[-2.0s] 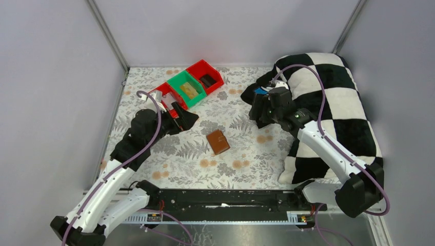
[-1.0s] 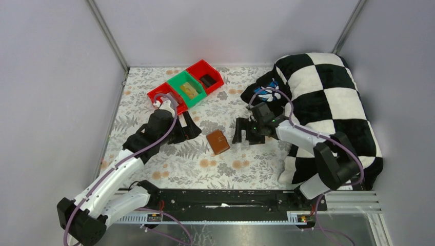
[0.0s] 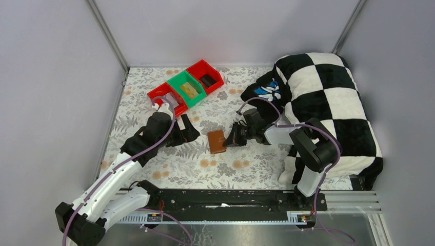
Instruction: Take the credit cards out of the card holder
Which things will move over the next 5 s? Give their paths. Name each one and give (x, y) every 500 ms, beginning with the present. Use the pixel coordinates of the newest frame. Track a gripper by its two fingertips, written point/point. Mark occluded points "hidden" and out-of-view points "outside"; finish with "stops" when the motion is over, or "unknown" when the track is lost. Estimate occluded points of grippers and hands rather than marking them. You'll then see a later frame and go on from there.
brown leather card holder: (217, 141) (221, 142) (226, 142) (227, 143) (227, 143) (229, 141) (249, 137) (253, 138) (244, 140) (243, 141) (240, 142)
robot's left gripper: (182, 138)/(199, 133) (178, 137)/(196, 133) (176, 137)/(194, 133) (173, 136)/(192, 133) (186, 143)/(203, 140) (185, 143)/(202, 140) (181, 140)/(199, 137) (181, 140)/(199, 137) (178, 140)/(196, 137) (185, 138)/(202, 134) (189, 133)/(208, 129)
robot's right gripper: (224, 145)/(224, 145) (240, 139)/(240, 139) (235, 139)/(238, 138) (207, 149)/(222, 144) (229, 141)/(245, 143) (232, 145)/(232, 145) (255, 137)/(255, 137) (253, 138)/(253, 138) (233, 146)/(240, 142) (233, 134)/(245, 132) (240, 137)/(255, 138)

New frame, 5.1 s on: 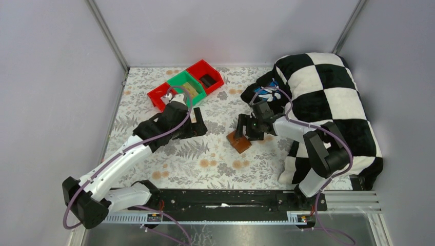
brown leather card holder: (239, 142) (232, 144) (232, 144) (233, 143) (235, 143) (236, 143) (234, 144) (231, 145) (224, 146) (218, 147) (216, 148)
robot's left gripper: (187, 132)/(206, 129) (200, 136)/(218, 135) (229, 143)/(241, 148) (229, 138)/(238, 143) (233, 137)/(234, 138) (234, 137)/(234, 137) (224, 140)/(224, 140) (223, 136)/(223, 136) (200, 144)/(200, 144) (191, 148)/(191, 148) (191, 150)/(191, 150)
robot's right gripper: (234, 137)/(248, 139) (229, 146)/(241, 149) (246, 145)/(257, 152) (248, 147)/(259, 154) (248, 147)/(259, 155) (244, 148)/(256, 155) (241, 145)/(252, 151) (240, 137)/(254, 141) (239, 142)/(245, 144) (235, 147)/(236, 147) (230, 150)/(230, 151)

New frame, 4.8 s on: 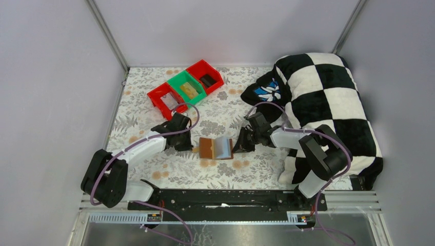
robot's left gripper: (191, 149)/(191, 149) (192, 151)/(192, 151) (193, 150)/(193, 150) (195, 152)/(195, 152) (196, 152)/(196, 152) (181, 139)/(197, 136) (200, 140)/(211, 137) (211, 147)/(219, 143) (210, 148)/(216, 146) (207, 146)/(211, 144) (207, 150)/(210, 149)
robot's right gripper: (232, 151)/(233, 151) (226, 148)/(227, 149) (228, 147)/(229, 147) (222, 147)/(223, 147) (206, 147)/(207, 147) (202, 149)/(203, 150) (212, 148)/(216, 148) (224, 156)/(228, 156) (227, 152)/(230, 152) (218, 144)/(221, 144) (218, 148)/(221, 149)

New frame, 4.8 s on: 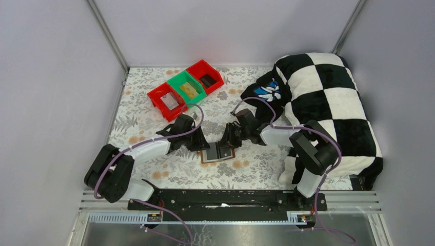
robot's right gripper: (217, 146)/(220, 147) (217, 148)/(220, 149) (218, 149)/(220, 150) (220, 148)/(223, 149) (222, 149)/(222, 150) (224, 150)/(224, 150) (229, 152)/(229, 152) (225, 150)/(229, 152) (227, 152)/(227, 152) (224, 149)/(227, 151) (224, 149)/(226, 151)

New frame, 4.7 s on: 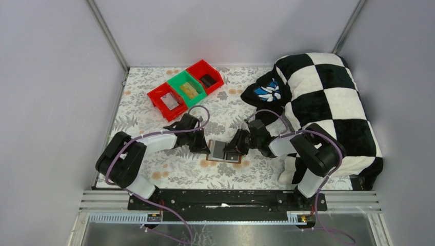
robot's left gripper: (210, 153)/(210, 153) (211, 152)/(211, 152) (212, 153)/(212, 153) (207, 155)/(207, 155) (211, 143)/(217, 142) (215, 146)/(219, 145) (217, 145)/(220, 144) (219, 147)/(221, 147) (220, 151)/(222, 150) (211, 150)/(219, 148) (213, 150)/(221, 148)
robot's right gripper: (224, 149)/(227, 151) (225, 150)/(226, 151) (226, 151)/(226, 151) (231, 152)/(231, 152) (229, 146)/(231, 147) (227, 147)/(229, 148) (230, 146)/(232, 148) (238, 147)/(241, 149) stops

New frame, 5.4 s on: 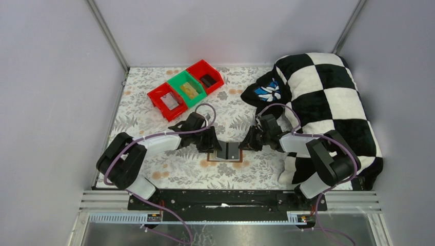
robot's left gripper: (215, 151)/(222, 150) (226, 148)/(232, 147) (231, 151)/(238, 149) (226, 144)/(232, 143) (214, 147)/(220, 145) (213, 149)/(220, 147) (213, 150)/(220, 147) (208, 142)/(215, 140) (210, 140)/(217, 138) (217, 147)/(223, 145) (217, 151)/(223, 148)
robot's right gripper: (239, 147)/(241, 148) (241, 146)/(243, 147) (247, 144)/(250, 146) (245, 143)/(248, 145) (240, 144)/(243, 146) (238, 146)/(242, 148) (234, 146)/(238, 148) (221, 145)/(224, 146) (223, 143)/(226, 145) (226, 148)/(229, 150) (225, 148)/(227, 150)

